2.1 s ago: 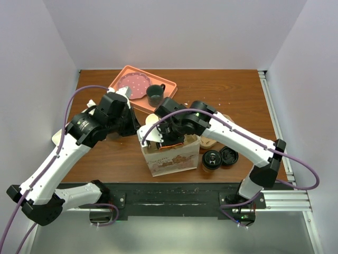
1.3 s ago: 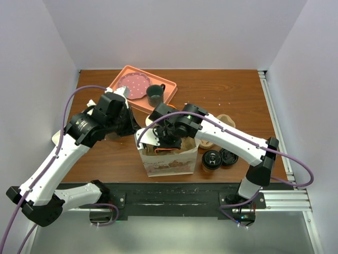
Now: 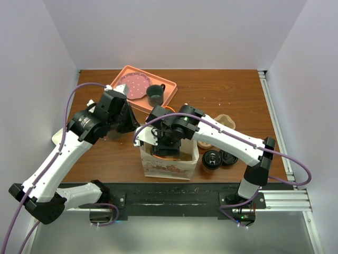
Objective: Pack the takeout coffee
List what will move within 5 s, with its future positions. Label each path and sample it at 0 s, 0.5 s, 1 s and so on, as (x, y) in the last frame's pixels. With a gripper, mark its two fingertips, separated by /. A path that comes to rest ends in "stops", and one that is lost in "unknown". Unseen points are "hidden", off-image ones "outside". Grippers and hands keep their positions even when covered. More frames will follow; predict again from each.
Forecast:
paper bag with orange handles: (170, 153) (166, 153) (166, 153) (166, 153) (166, 152) (167, 152) (168, 148) (162, 137) stops
brown pulp cup carrier: (170, 154) (168, 154) (168, 154) (168, 154) (168, 154) (169, 154) (168, 152) (163, 143) (162, 140) stops
robot's left gripper: (139, 127)/(140, 127) (134, 120)/(145, 118) (139, 110)/(150, 109) (135, 136)/(146, 138) (134, 137)/(144, 138) (139, 138)/(142, 138) (141, 135)/(141, 135) (131, 128)/(139, 128) (127, 126)/(136, 126) (127, 126)/(136, 126) (134, 124)/(134, 124)
robot's right gripper: (171, 153)/(170, 139) (165, 151)/(166, 137) (160, 151)/(165, 139) (160, 114)/(169, 109) (165, 103)/(176, 100) (190, 126)/(202, 124) (190, 128)/(190, 128) (182, 116)/(182, 116) (182, 117)/(182, 117) (183, 119)/(183, 119) (182, 121)/(183, 120)

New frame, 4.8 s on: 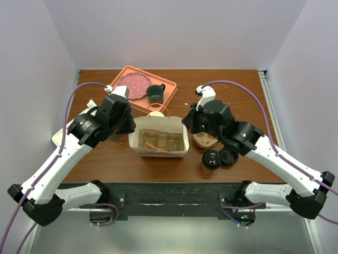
paper bag with orange handles: (159, 136) (161, 137) (157, 147) (154, 156) (153, 156) (150, 158) (148, 166) (147, 165) (146, 163) stops
brown pulp cup carrier: (161, 141) (159, 139) (158, 143) (160, 152) (158, 153) (156, 155) (153, 160) stops
robot's left gripper: (130, 125)/(135, 125) (132, 123)/(132, 123) (130, 134)/(130, 134) (132, 140)/(132, 140) (128, 138)/(128, 138) (125, 141)/(125, 141) stops
robot's right gripper: (183, 120)/(183, 120) (180, 118)/(190, 115) (202, 127)/(212, 130) (204, 152)/(220, 158) (201, 153)/(218, 158) (199, 153)/(216, 158) (202, 152)/(222, 157) (201, 155)/(220, 158) (203, 153)/(222, 156) (205, 157)/(223, 160) (206, 157)/(221, 160)

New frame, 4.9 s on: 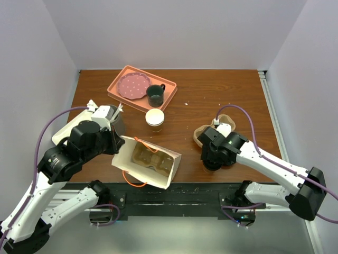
paper bag with orange handles: (146, 162) (146, 157) (149, 152) (154, 155) (159, 154) (165, 150) (167, 149) (166, 148) (163, 149) (161, 152) (160, 149)
brown pulp cup carrier: (153, 159) (153, 158) (154, 157) (158, 158) (160, 159) (163, 157) (163, 156) (163, 155) (163, 153) (164, 151) (164, 149)
brown coffee cup with black lid: (212, 162) (208, 157) (194, 116) (166, 117) (161, 126) (162, 136) (161, 143) (171, 142) (168, 144) (167, 146) hidden
robot's left gripper: (124, 140)/(124, 140) (124, 140)/(124, 140) (128, 136)/(128, 136) (134, 131)/(134, 131) (136, 132)/(136, 132) (139, 131)/(139, 131) (140, 131)/(140, 131) (139, 131)/(139, 131) (140, 131)/(144, 130) (135, 140)/(144, 140) (136, 143)/(142, 143)
robot's right gripper: (206, 157)/(221, 160) (203, 152)/(219, 153) (193, 113)/(210, 110) (170, 117)/(182, 107) (165, 114)/(175, 100) (166, 139)/(175, 124) (162, 149)/(170, 132) (174, 147)/(182, 129) (166, 149)/(175, 132) (168, 155)/(176, 138) (170, 149)/(179, 132)

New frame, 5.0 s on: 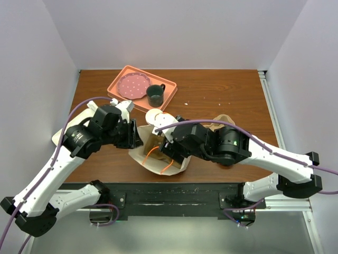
paper bag with orange handles: (160, 150) (163, 144) (162, 143) (161, 141) (160, 144) (160, 145) (160, 148) (158, 150) stops
robot's left gripper: (136, 142)/(142, 143) (134, 144)/(139, 145) (133, 145)/(138, 146) (130, 135)/(141, 135) (128, 132)/(137, 132) (136, 132)/(138, 133) (138, 133)/(138, 133) (137, 133)/(137, 133) (131, 139)/(131, 139) (135, 141)/(135, 141) (136, 140)/(136, 140)
robot's right gripper: (170, 150)/(179, 133) (174, 144)/(185, 128) (176, 145)/(187, 129) (173, 149)/(181, 132) (172, 155)/(179, 138) (173, 159)/(179, 141) (172, 145)/(182, 128) (167, 153)/(175, 136) (167, 158)/(170, 142) (164, 160)/(166, 143) (164, 154)/(165, 138)

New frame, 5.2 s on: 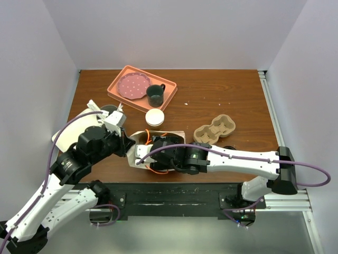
paper bag with orange handles: (156, 151) (156, 152) (157, 152) (159, 154) (160, 155) (161, 155) (163, 157) (164, 155) (163, 151) (162, 150) (163, 148)
robot's left gripper: (135, 141)/(135, 141) (135, 142)/(135, 142) (137, 143)/(137, 143) (135, 143)/(139, 145) (131, 144)/(139, 148) (137, 145)/(138, 145) (140, 146)/(140, 146) (141, 147)/(141, 147) (142, 147)/(142, 147) (142, 147)/(142, 147) (142, 144)/(142, 144)
robot's right gripper: (165, 155)/(167, 139) (171, 153)/(172, 137) (170, 153)/(170, 138) (170, 155)/(171, 140) (174, 156)/(174, 142) (174, 156)/(175, 141) (175, 160)/(175, 145) (175, 156)/(176, 142) (173, 150)/(176, 135) (171, 153)/(174, 138) (168, 152)/(172, 137)

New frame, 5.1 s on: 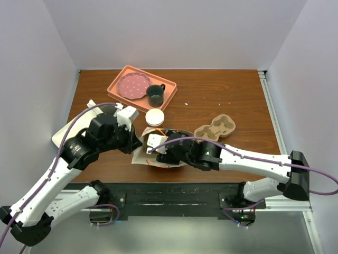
paper bag with orange handles: (163, 148) (164, 153) (164, 157) (163, 155) stops
robot's left gripper: (142, 143)/(142, 143) (141, 144)/(141, 144) (141, 146)/(141, 146) (140, 146)/(140, 146) (139, 147)/(139, 147) (138, 150)/(138, 150) (138, 150)/(138, 150) stops
robot's right gripper: (168, 152)/(173, 137) (170, 160)/(171, 144) (167, 164)/(165, 149) (168, 157)/(169, 142) (170, 155)/(171, 140) (176, 157)/(177, 142) (176, 156)/(177, 141) (175, 156)/(176, 141) (172, 155)/(174, 141) (172, 156)/(175, 137) (171, 153)/(175, 134)

